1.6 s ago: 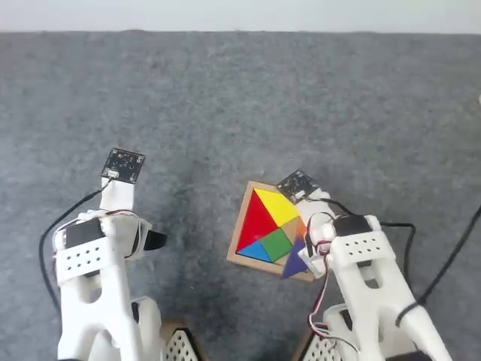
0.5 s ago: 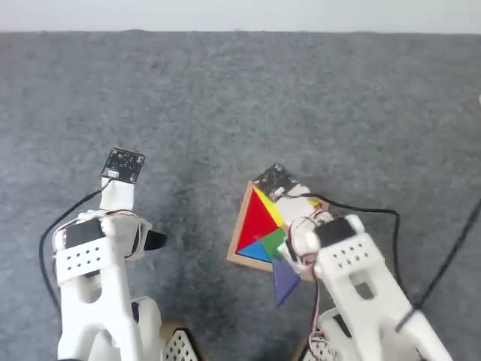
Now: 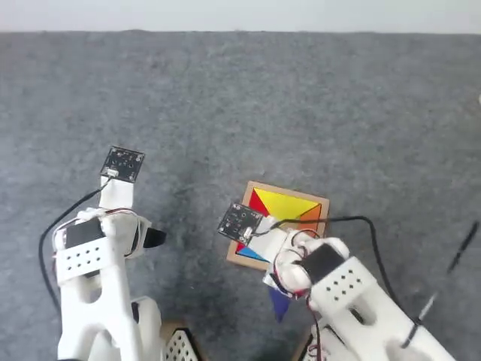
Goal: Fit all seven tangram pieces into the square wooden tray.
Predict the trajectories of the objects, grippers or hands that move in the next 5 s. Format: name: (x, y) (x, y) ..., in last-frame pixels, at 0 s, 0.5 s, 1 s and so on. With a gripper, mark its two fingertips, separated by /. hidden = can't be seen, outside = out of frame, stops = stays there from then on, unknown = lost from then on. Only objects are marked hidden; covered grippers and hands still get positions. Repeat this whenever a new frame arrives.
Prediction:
square wooden tangram tray: (279, 229) (277, 227) (276, 225) (275, 223) (275, 223) (275, 223) (266, 218) (252, 210) stops
right gripper: (282, 277)/(286, 272) (290, 265)/(295, 260) (298, 253)/(303, 248) (302, 242)/(308, 238) (321, 239)/(328, 236) (310, 245)/(317, 242) (302, 229)/(309, 226) (289, 212)/(295, 209) (288, 219)/(295, 215) (290, 250)/(295, 246) (273, 286)/(278, 281)

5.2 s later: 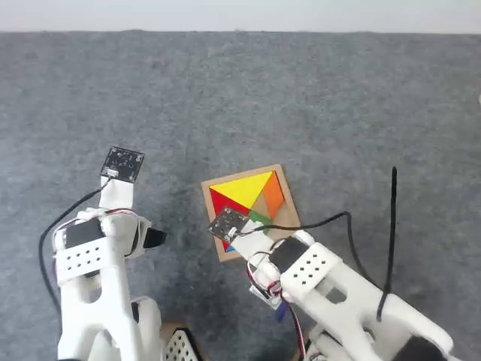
purple triangle piece: (280, 293) hidden hidden (312, 300) (322, 304) (322, 304) (322, 304) (316, 302) (309, 300) stops
right gripper: (274, 291)/(279, 286) (268, 302)/(271, 296) (271, 299)/(275, 293) (294, 280)/(299, 275) (319, 270)/(325, 265) (325, 276)/(328, 270) (322, 275)/(326, 269) (321, 259)/(327, 254) (319, 255)/(324, 250) (315, 285)/(317, 278) (317, 293)/(319, 286)

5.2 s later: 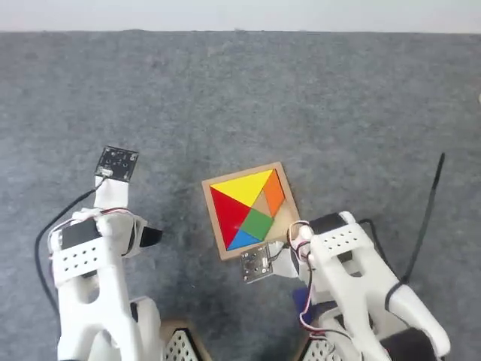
purple triangle piece: (309, 300) (305, 295) (295, 263) (286, 267) (283, 270) hidden hidden hidden hidden (292, 208) hidden
right gripper: (318, 296)/(319, 289) (313, 289)/(316, 282) (304, 256)/(310, 251) (298, 256)/(304, 252) (290, 257)/(295, 253) (277, 278)/(282, 272) (292, 260)/(298, 256) (301, 247)/(307, 243) (302, 237)/(308, 233) (300, 225)/(304, 220) (294, 215)/(296, 209)

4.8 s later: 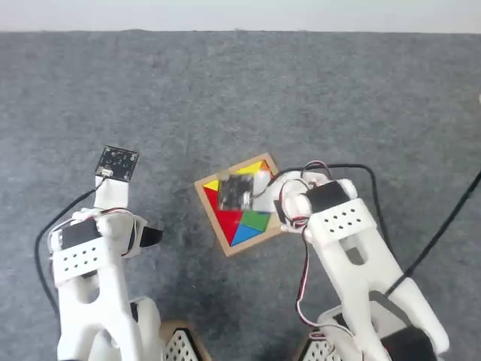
purple triangle piece: hidden (265, 210) (266, 211) (268, 211) (269, 212) (273, 212) (279, 211) hidden hidden (281, 211) (281, 211)
left gripper: (162, 233)/(123, 232) (162, 233)/(123, 232) (162, 233)/(123, 232) (162, 233)/(123, 232) (162, 233)/(123, 232) (162, 233)/(123, 232) (162, 233)/(123, 232) (162, 233)/(123, 232) (162, 233)/(123, 232) (163, 230)/(123, 228) (164, 222)/(124, 220)
right gripper: (297, 219)/(299, 213) (290, 210)/(292, 204) (289, 213)/(292, 207) (289, 218)/(294, 213) (290, 213)/(295, 208) (288, 203)/(293, 198) (281, 202)/(286, 198) (278, 218)/(283, 213) (284, 214)/(289, 209) (298, 213)/(305, 209) (322, 223)/(335, 219)

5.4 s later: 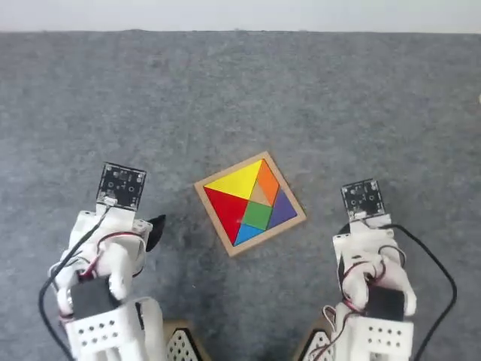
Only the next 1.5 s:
left gripper: (165, 216)/(124, 213) (181, 226)/(143, 220) (194, 229)/(156, 221) (194, 229)/(156, 221)
right gripper: (340, 231)/(358, 227) (343, 238)/(361, 234) (374, 244)/(384, 244) (377, 245)/(387, 244)

